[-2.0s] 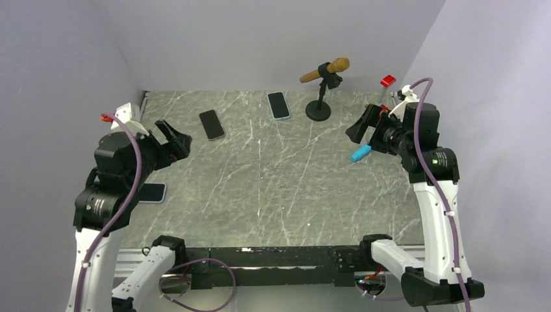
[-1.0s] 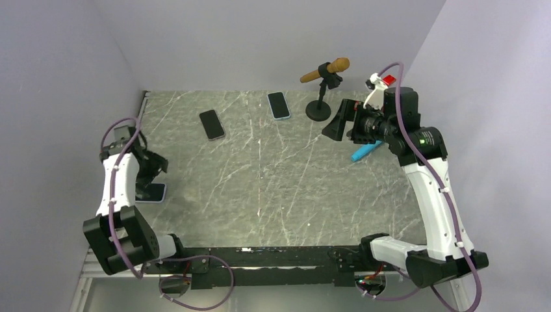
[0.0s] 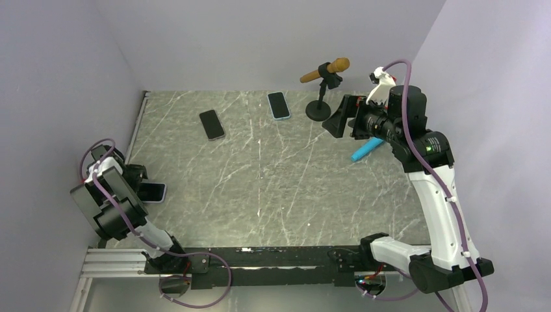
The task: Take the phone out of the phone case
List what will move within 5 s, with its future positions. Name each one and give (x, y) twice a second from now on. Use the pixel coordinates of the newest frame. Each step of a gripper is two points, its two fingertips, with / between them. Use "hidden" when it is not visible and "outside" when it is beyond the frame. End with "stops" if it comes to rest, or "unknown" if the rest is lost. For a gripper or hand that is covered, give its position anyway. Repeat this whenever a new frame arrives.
black-screen phone with blue edge: (151, 192) (151, 192) (155, 196) (194, 192) (233, 189) (256, 189) (263, 189) (279, 181) (277, 167) (276, 159) (274, 154)
lavender phone case: (151, 192) (151, 192) (155, 196) (194, 192) (233, 189) (256, 189) (263, 189) (279, 181) (277, 167) (276, 159) (274, 154)
robot's left gripper: (141, 203)/(145, 180) (141, 203)/(144, 184) (144, 203)/(148, 187) (180, 181)/(190, 165) (236, 186)/(250, 174) (251, 190)/(264, 177) (252, 191)/(266, 178) (240, 172)/(257, 159) (254, 174)/(261, 162) (267, 156)/(269, 150) (273, 146)/(273, 142)
robot's right gripper: (324, 123)/(348, 123) (326, 122)/(350, 123) (326, 126)/(350, 130) (315, 160)/(337, 168) (280, 188)/(298, 193) (262, 197)/(274, 198) (263, 198)/(264, 198) (287, 191)/(289, 191) (282, 174)/(283, 175) (278, 174)/(278, 175) (276, 167)/(276, 168)

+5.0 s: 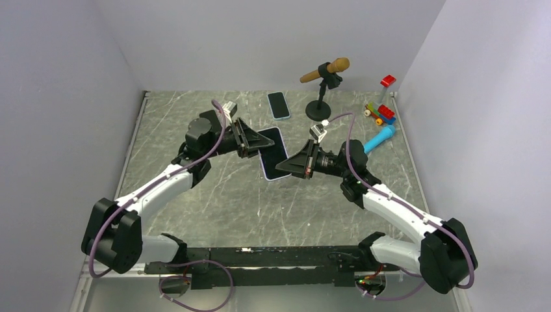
black-screen phone with blue edge: (274, 153) (275, 147) (275, 147) (273, 147) (272, 143) (270, 143) (266, 143) (261, 137) (254, 121) (258, 116) (260, 116)
lavender phone case: (274, 153) (275, 147) (275, 147) (273, 147) (272, 143) (270, 143) (266, 143) (261, 138) (254, 121) (258, 116) (260, 116)
robot's left gripper: (273, 145)/(274, 142) (276, 138)/(276, 137) (274, 137)/(274, 135) (272, 139)/(272, 137) (272, 134)/(272, 132) (272, 131)/(272, 129) (260, 133)/(260, 131) (267, 134)/(267, 131) (245, 109)/(245, 107) (256, 106)/(256, 104) (255, 106)/(255, 104)
robot's right gripper: (276, 167)/(276, 168) (276, 162)/(277, 163) (280, 175)/(285, 177) (288, 167)/(288, 168) (286, 164)/(286, 166) (284, 160)/(284, 160) (272, 162)/(272, 162) (259, 155)/(259, 155) (272, 165)/(277, 164) (268, 147)/(270, 147) (268, 144)/(269, 144)

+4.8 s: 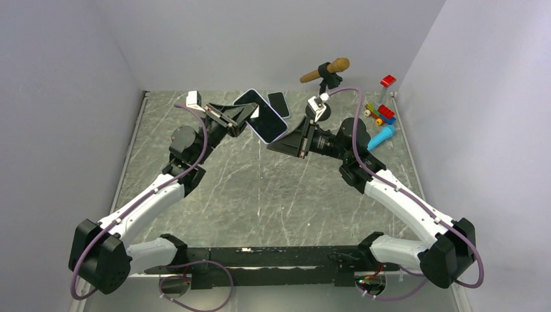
black-screen phone with blue edge: (261, 116) (259, 116) (262, 119) (260, 116) (258, 130) (258, 134) (258, 138) (257, 139) (260, 144) (263, 148) (266, 145)
lavender phone case: (261, 116) (259, 116) (260, 117) (260, 119) (258, 130) (258, 134) (258, 138) (257, 139) (260, 144) (263, 148) (266, 145)
robot's left gripper: (256, 105)/(255, 104) (255, 106)/(255, 104) (258, 109)/(257, 107) (255, 107)/(254, 105) (254, 117)/(253, 115) (256, 120)/(257, 119) (258, 125)/(258, 124) (258, 126)/(258, 125) (262, 128)/(262, 127) (267, 135)/(268, 134) (261, 145)/(266, 133)
robot's right gripper: (268, 145)/(269, 145) (266, 142)/(267, 143) (266, 145)/(266, 145) (266, 145)/(266, 145) (282, 163)/(291, 163) (285, 154)/(287, 156) (278, 150)/(280, 151) (272, 151)/(274, 152) (266, 156)/(268, 158) (266, 162)/(267, 163) (270, 158)/(270, 158)

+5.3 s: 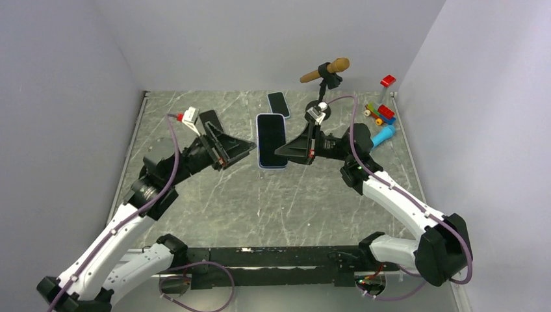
black-screen phone with blue edge: (272, 140) (274, 135) (273, 134) (273, 135) (275, 140) (288, 149) (317, 156) (323, 154) stops
lavender phone case: (272, 140) (274, 135) (273, 134) (272, 134) (268, 137) (256, 153) (257, 172) (261, 167) (265, 171) (280, 178) (302, 186)
robot's left gripper: (248, 151)/(254, 143) (253, 154)/(259, 148) (258, 154)/(261, 151) (265, 151)/(269, 147) (268, 141)/(269, 140) (255, 165)/(257, 164) (256, 179)/(258, 178) (257, 179)/(259, 178) (260, 179)/(262, 179) (278, 188)/(279, 188) (300, 193)/(302, 192)
robot's right gripper: (275, 153)/(275, 153) (277, 147)/(277, 147) (277, 146)/(277, 147) (276, 144)/(276, 144) (277, 152)/(277, 152) (291, 158)/(291, 159) (318, 171)/(318, 172) (320, 160)/(321, 160) (321, 158)/(321, 159) (326, 163)/(338, 176) (331, 173)/(346, 184)

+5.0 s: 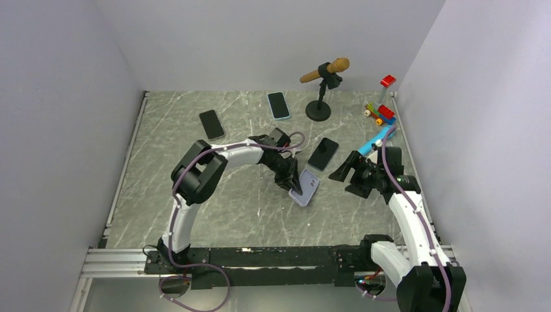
robot's left gripper: (300, 194)/(301, 194) (296, 198)/(303, 196) (283, 197)/(301, 191) (235, 160)/(256, 152) (202, 135)/(224, 129) (201, 134)/(222, 129) (202, 133)/(222, 127) (201, 132)/(222, 127) (205, 135)/(225, 127) (209, 137)/(226, 126) (210, 137)/(225, 129)
robot's right gripper: (331, 176)/(346, 188) (325, 188)/(339, 200) (323, 189)/(336, 201) (321, 184)/(334, 196) (325, 174)/(341, 185) (324, 168)/(341, 179) stops

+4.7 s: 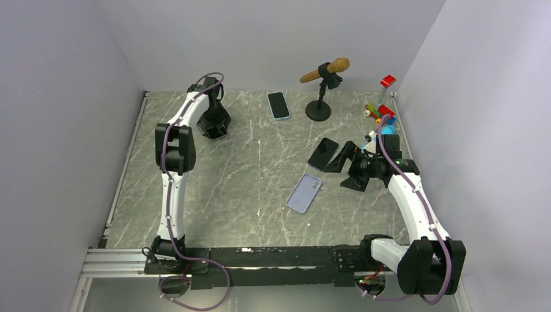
black phone with dark rim: (214, 125) (213, 129) (216, 149) (217, 153) (217, 154) (215, 157) (230, 164) (252, 173) (260, 181) (257, 164) (259, 161)
robot's left gripper: (209, 138)/(225, 129) (209, 139)/(225, 132) (208, 169)/(231, 165) (206, 155)/(228, 151) (208, 154)/(226, 149) (208, 155)/(225, 150) (215, 155)/(234, 152) (248, 168)/(267, 168) (254, 174)/(272, 177) (248, 160)/(267, 152) (250, 158)/(267, 147)
robot's right gripper: (325, 169)/(341, 183) (325, 168)/(341, 182) (326, 170)/(342, 182) (327, 170)/(344, 182) (327, 171)/(343, 183) (324, 171)/(341, 184) (320, 177)/(338, 189) (300, 172)/(315, 182) (283, 152)/(293, 158) (272, 167)/(285, 168) (264, 166)/(266, 166)

